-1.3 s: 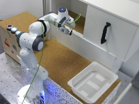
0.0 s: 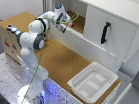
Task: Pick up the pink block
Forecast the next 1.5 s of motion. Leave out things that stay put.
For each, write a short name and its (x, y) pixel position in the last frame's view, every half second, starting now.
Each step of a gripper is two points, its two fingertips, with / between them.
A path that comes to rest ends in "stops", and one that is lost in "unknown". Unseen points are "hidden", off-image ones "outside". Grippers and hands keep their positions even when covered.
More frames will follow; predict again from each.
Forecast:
gripper: (68, 24)/(63, 21) (70, 24)/(65, 20) (74, 24)/(69, 21) (74, 25)/(70, 21)

